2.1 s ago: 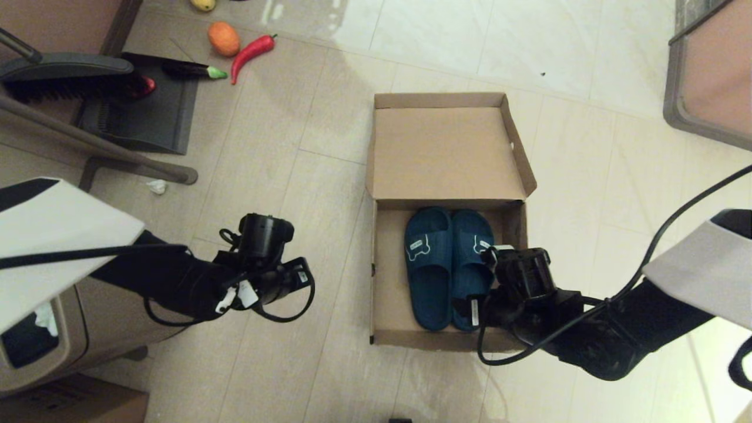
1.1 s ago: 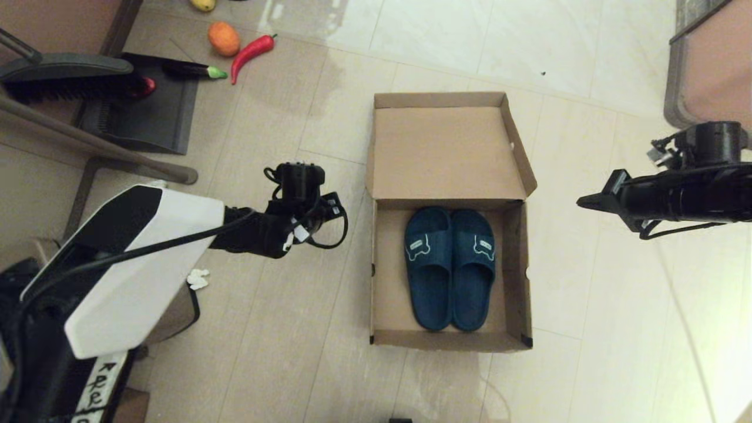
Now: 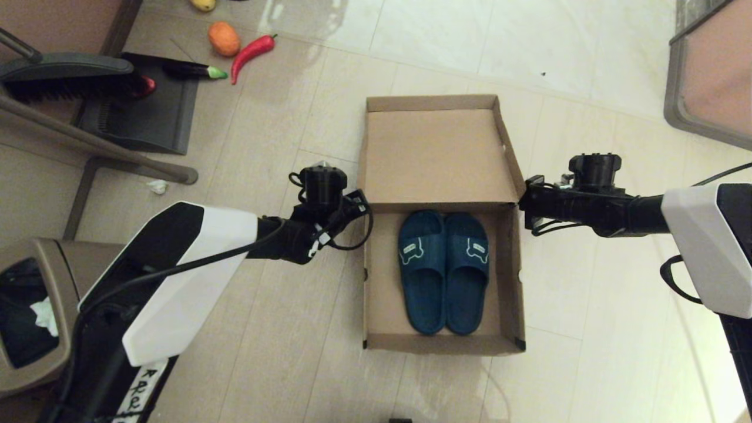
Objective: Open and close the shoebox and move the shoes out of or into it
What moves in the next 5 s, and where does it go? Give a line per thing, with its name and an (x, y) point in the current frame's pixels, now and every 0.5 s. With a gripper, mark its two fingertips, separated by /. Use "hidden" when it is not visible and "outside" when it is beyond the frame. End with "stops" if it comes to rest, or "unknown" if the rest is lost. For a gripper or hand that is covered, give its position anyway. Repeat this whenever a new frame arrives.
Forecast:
brown cardboard shoebox: (442, 226) (430, 242) (430, 244) (430, 244) (430, 244) (430, 244) (430, 244) (430, 244) (430, 244) (432, 249) (439, 267)
blue slipper: (422, 273) (407, 287) (408, 289) (408, 289) (408, 289) (408, 289) (408, 289) (408, 289) (408, 289) (411, 293) (418, 312)
blue slipper: (466, 274) (451, 291) (451, 294) (451, 294) (451, 294) (451, 294) (451, 294) (451, 294) (451, 294) (455, 297) (464, 312)
robot's left gripper: (356, 204)/(357, 204) (347, 246)/(349, 246) (344, 267)/(345, 267) (324, 246)/(326, 245) (312, 237)/(313, 237) (299, 244)/(300, 244) (307, 216)/(308, 215) (332, 177)/(333, 177) (347, 183)/(348, 182) (353, 189)/(355, 189) (356, 228)/(357, 228)
robot's right gripper: (504, 193)/(504, 195) (508, 232)/(509, 234) (530, 235)/(530, 236) (541, 217)/(542, 218) (536, 221)/(537, 222) (547, 219)/(548, 220) (574, 259)/(576, 260) (548, 217)/(549, 218) (515, 190)/(516, 191) (501, 204)/(501, 205) (502, 221)/(502, 222)

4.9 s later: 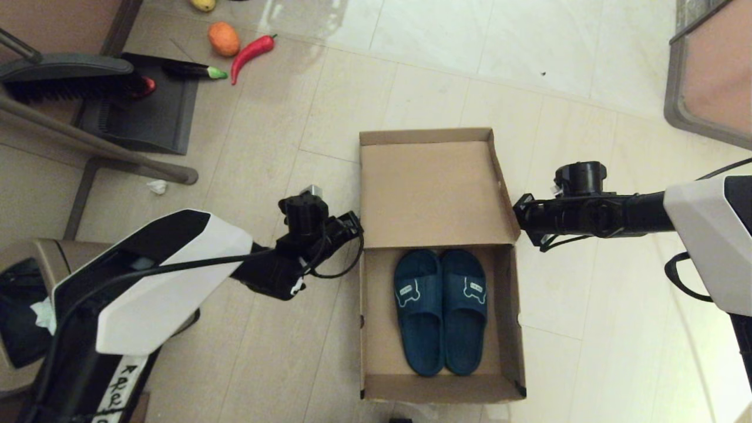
brown cardboard shoebox: (439, 267) (439, 269) (439, 273) (438, 281) (437, 283) (437, 283) (438, 283) (438, 282) (443, 276) (451, 259) (457, 250)
blue slipper: (418, 311) (418, 314) (417, 318) (415, 323) (414, 324) (414, 324) (414, 325) (415, 327) (418, 328) (426, 325) (428, 320)
blue slipper: (464, 311) (463, 314) (462, 319) (459, 326) (458, 328) (458, 328) (459, 328) (459, 329) (464, 328) (472, 323) (473, 320)
robot's left gripper: (356, 223)/(357, 223) (353, 240)/(355, 240) (351, 243)/(353, 242) (352, 247)/(353, 246) (351, 247)/(352, 247) (351, 249)/(352, 249) (355, 252)/(356, 252) (362, 255)/(363, 255) (366, 258)/(367, 258) (370, 257)/(371, 256) (374, 227)/(375, 227)
robot's right gripper: (501, 216)/(502, 218) (513, 249)/(514, 250) (516, 238)/(516, 240) (511, 258)/(512, 259) (517, 253)/(518, 254) (516, 225)/(517, 226) (505, 214)/(505, 215) (498, 215)/(498, 217) (496, 208)/(496, 210) (507, 199)/(507, 200) (512, 184)/(512, 186)

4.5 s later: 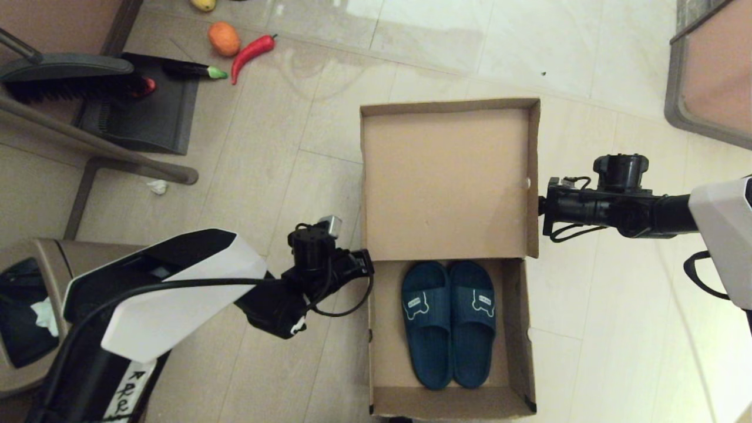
brown cardboard shoebox: (451, 257) (458, 250) (464, 242) (472, 239) (479, 239) (483, 244) (486, 253) (485, 289) (466, 320) (453, 326) (451, 324)
blue slipper: (427, 324) (428, 319) (429, 314) (430, 313) (430, 310) (429, 309) (426, 308) (425, 308) hidden hidden hidden
robot's left gripper: (370, 255)/(372, 255) (374, 225)/(375, 225) (375, 198)/(376, 198) (378, 186)/(379, 186) (382, 178)/(384, 178) (374, 173)/(375, 173) (340, 175)/(342, 174) (298, 116)/(300, 115) (405, 127)/(406, 127) (428, 254)/(429, 254) (279, 333)/(281, 333)
robot's right gripper: (508, 198)/(508, 200) (513, 183)/(512, 185) (535, 166)/(535, 167) (553, 156)/(552, 158) (561, 151)/(560, 153) (567, 164)/(567, 166) (570, 169)/(569, 172) (576, 190)/(575, 192) (622, 255)/(622, 258) (674, 212)/(672, 215) (737, 231)/(733, 234)

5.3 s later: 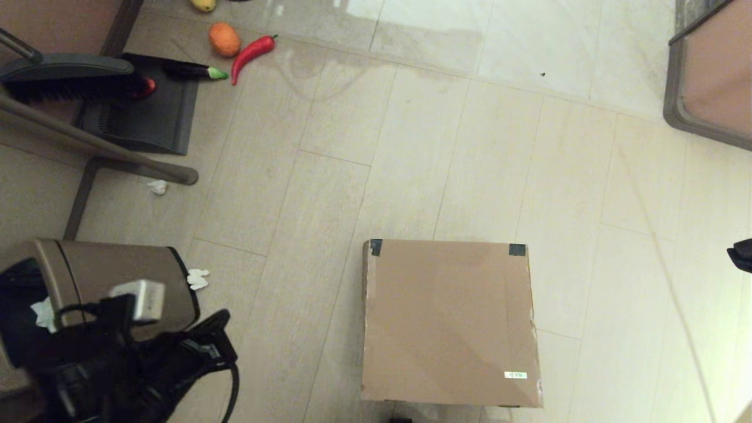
robot's left gripper: (222, 318)/(224, 318) (94, 296)/(96, 296) outside outside outside stops
robot's right gripper: outside/(748, 244) outside outside outside outside (749, 295)/(747, 296) outside outside outside outside outside

